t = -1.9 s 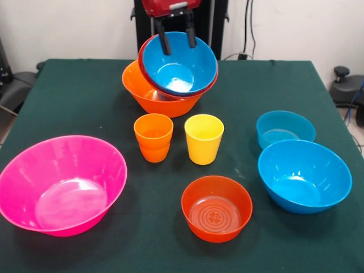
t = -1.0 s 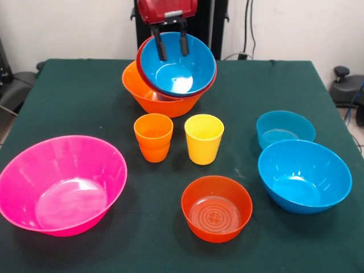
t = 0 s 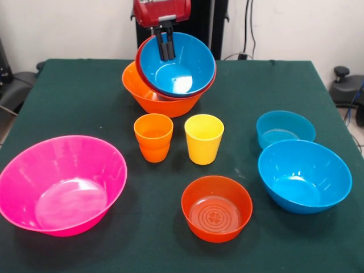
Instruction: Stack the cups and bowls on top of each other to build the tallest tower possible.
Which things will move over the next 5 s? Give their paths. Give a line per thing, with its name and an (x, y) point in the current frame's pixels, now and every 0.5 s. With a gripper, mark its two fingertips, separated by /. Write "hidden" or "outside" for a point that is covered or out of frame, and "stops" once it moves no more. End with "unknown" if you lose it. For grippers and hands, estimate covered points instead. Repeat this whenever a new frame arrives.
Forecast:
blue bowl: (177, 64) (177, 64) (177, 64) (175, 65) (173, 65) (169, 63) (162, 57) (164, 54) (172, 51) stops
red bowl: (176, 67) (176, 67) (176, 67) (175, 67) (174, 68) (171, 66) (166, 63) (166, 61) (171, 59) stops
gripper: (172, 58)/(172, 58) (172, 61)/(172, 61) (173, 61)/(173, 61) (170, 57)/(170, 57) (170, 56)/(170, 56) (170, 55)/(170, 55) (166, 49)/(166, 49) (163, 47)/(163, 47) stops

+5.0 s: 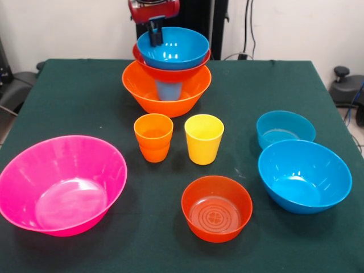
gripper: (160, 45)/(160, 45) (159, 40)/(159, 40) (158, 35)/(158, 35) (134, 30)/(134, 30) (78, 33)/(78, 33) (72, 68)/(72, 68) (108, 85)/(87, 93) (105, 92)/(85, 101) (83, 108)/(69, 120) (86, 112)/(77, 124) (84, 108)/(74, 120)

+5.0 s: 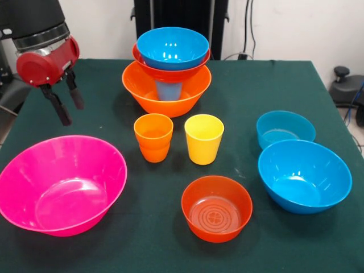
large pink bowl: (63, 185) (63, 185) (63, 185) (63, 185) (63, 185) (63, 185) (63, 185) (63, 185) (63, 185) (66, 182) (73, 177)
gripper: (84, 108)/(75, 120) (80, 104)/(70, 115) (77, 110)/(66, 120) (81, 121)/(70, 130) (85, 130)/(74, 140) (87, 135)/(77, 145) (88, 139)/(78, 149) (85, 140)/(76, 150) (82, 140)/(73, 151) (79, 139)/(71, 150) (73, 136)/(65, 147)

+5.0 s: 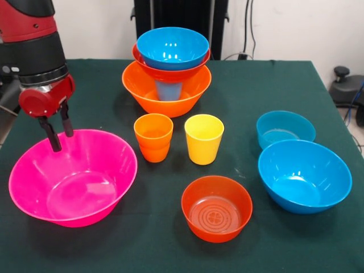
gripper: (73, 136)/(64, 147) (64, 128)/(56, 139) (63, 124)/(55, 134) (70, 122)/(63, 132) (76, 120)/(69, 131) (76, 120)/(69, 131) (77, 126)/(70, 136) (87, 133)/(81, 143) (86, 140)/(80, 149) (90, 147)/(84, 155) (96, 153)/(94, 156)

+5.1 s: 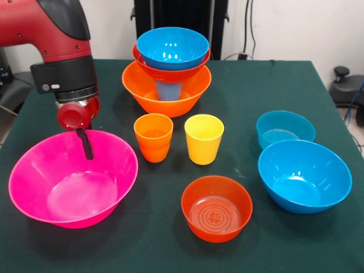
large pink bowl: (73, 179) (73, 180) (60, 160) (46, 116) (17, 73) (0, 27) (0, 4) (41, 2) (77, 6) (85, 5) (104, 5)
gripper: (96, 153)/(95, 156) (94, 157)/(94, 157) (94, 148)/(94, 148) (76, 102)/(76, 102) (48, 65)/(48, 65) (31, 27)/(31, 27) outside outside outside outside outside

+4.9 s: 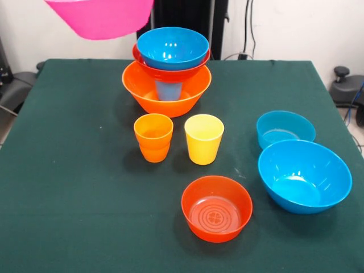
large pink bowl: (100, 5) (119, 5) (132, 7) (143, 9) (151, 10) (152, 10) (152, 10) (155, 11) (162, 14) (162, 15) (163, 17)
gripper: outside outside (172, 2)/(172, 2) (178, 3)/(178, 3) (182, 3)/(182, 3) (182, 3)/(182, 3) (181, 4)/(181, 4) (186, 7)/(186, 7) (191, 10)/(191, 10) (191, 11)/(191, 11) (192, 14)/(192, 14)

